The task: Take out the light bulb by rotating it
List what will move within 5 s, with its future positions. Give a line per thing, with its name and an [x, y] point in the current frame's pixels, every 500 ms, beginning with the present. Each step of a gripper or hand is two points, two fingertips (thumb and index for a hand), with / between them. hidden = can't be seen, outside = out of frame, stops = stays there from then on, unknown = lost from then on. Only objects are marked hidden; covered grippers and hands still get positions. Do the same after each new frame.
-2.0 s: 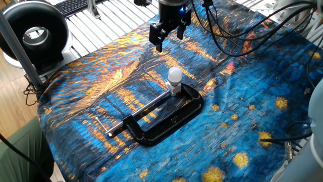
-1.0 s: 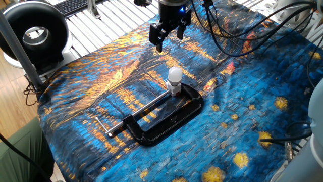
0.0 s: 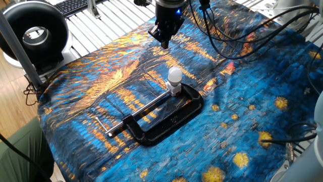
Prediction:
gripper: [164, 47]/[164, 47] [163, 48]/[164, 48] [163, 49]/[163, 49] [163, 50]/[163, 49] [163, 50]/[163, 50] [162, 50]/[163, 50] [163, 50]/[165, 49] [171, 59]/[179, 54] [178, 62]/[185, 57] [186, 65]/[192, 60] [188, 67]/[194, 62]

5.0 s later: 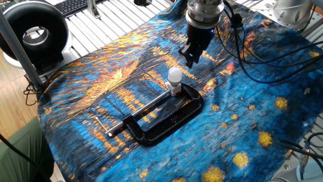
gripper: [188, 67]/[194, 62] [189, 66]/[194, 62] [190, 68]/[196, 63] [191, 71]/[197, 66] [179, 73]/[185, 68] [173, 74]/[181, 67] [173, 75]/[181, 67] [173, 76]/[181, 67] [172, 78]/[180, 69] [173, 79]/[181, 72] [174, 79]/[181, 72]

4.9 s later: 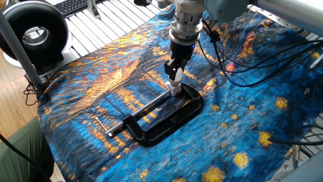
black C-clamp: [156, 115] [157, 115] [158, 113] [156, 111] [156, 111] stops
hand on the left: outside outside outside outside [62, 148]/[74, 138] [90, 140]/[104, 129] [97, 139]/[112, 126] stops
gripper: [173, 79]/[181, 72] [173, 78]/[180, 73] [175, 76]/[179, 73] [172, 75]/[180, 70] [173, 76]/[182, 69] [173, 76]/[182, 69] [174, 76]/[182, 69] [174, 76]/[181, 70] [173, 75]/[180, 70] [174, 75]/[179, 69] [178, 73]/[181, 66]

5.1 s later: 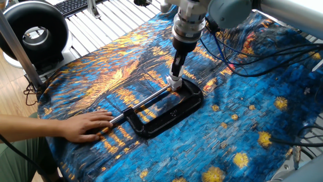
gripper: [178, 72]/[181, 65] [177, 72]/[178, 64] [177, 72]/[177, 64] [177, 72]/[176, 64] [176, 73]/[173, 63] [180, 75]/[172, 58] [186, 75]/[179, 58] [191, 74]/[192, 60] [186, 75]/[194, 63] [176, 75]/[187, 65] [172, 75]/[183, 66]

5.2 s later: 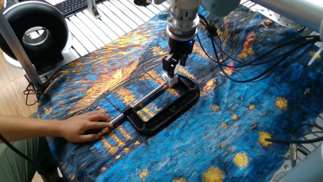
white light bulb: [172, 68] [172, 68] [172, 68] [172, 68] [172, 67] [170, 66] [169, 66] [169, 66] [169, 66] [173, 70] [178, 73]
white bulb socket: [170, 79] [170, 79] [170, 79] [170, 79] [170, 79] [169, 78] [169, 78] [170, 79] [170, 79] [173, 82] [177, 85]
hand on the left: [98, 136]/[112, 126] [100, 135]/[112, 125] [115, 122]/[122, 108] [126, 114]/[134, 100] [128, 114]/[139, 104] [128, 114]/[139, 106] [128, 114]/[139, 106] [128, 114]/[139, 106] [128, 114]/[139, 106] [129, 115]/[140, 107] [130, 116]/[141, 107]
hand on the right: outside outside [71, 148]/[88, 138] [97, 134]/[113, 125] [124, 120]/[138, 112] [124, 120]/[138, 111] [124, 120]/[138, 111] [124, 120]/[138, 112] [124, 120]/[138, 112] [125, 121]/[139, 113] [126, 122]/[141, 115]
gripper: [171, 75]/[182, 66] [170, 75]/[181, 66] [170, 75]/[180, 66] [171, 74]/[179, 67] [171, 73]/[178, 67] [169, 71]/[175, 65] [167, 71]/[174, 62] [172, 72]/[179, 63] [180, 71]/[187, 63] [181, 72]/[189, 63] [177, 71]/[187, 62]

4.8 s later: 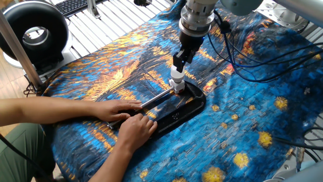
white light bulb: [178, 73] [178, 73] [178, 73] [178, 73] [178, 73] [178, 73] [178, 73] [176, 72] [176, 72] [173, 70] [172, 69]
gripper: [179, 71]/[188, 63] [178, 71]/[187, 62] [176, 72]/[185, 64] [174, 74]/[183, 66] [174, 74]/[182, 68] [176, 74]/[181, 69] [176, 72]/[180, 69] [175, 71]/[177, 69] [174, 71]/[175, 69] [173, 69]/[174, 68] [172, 69]/[172, 69]

